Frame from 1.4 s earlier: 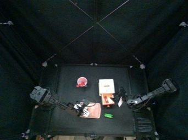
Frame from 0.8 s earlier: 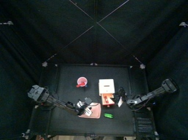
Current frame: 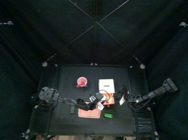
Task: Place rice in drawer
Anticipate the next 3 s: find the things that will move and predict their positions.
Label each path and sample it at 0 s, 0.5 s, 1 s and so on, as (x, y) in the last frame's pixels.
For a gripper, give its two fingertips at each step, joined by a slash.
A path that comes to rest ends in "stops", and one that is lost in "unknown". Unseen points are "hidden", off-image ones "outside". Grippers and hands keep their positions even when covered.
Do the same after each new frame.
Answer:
white toy rice piece: (104, 98) (105, 98) (107, 97) (107, 98) (107, 99) (109, 100) (109, 100)
robot's left gripper: (101, 98)/(105, 103) (104, 97)/(108, 101) (105, 97)/(109, 101) stops

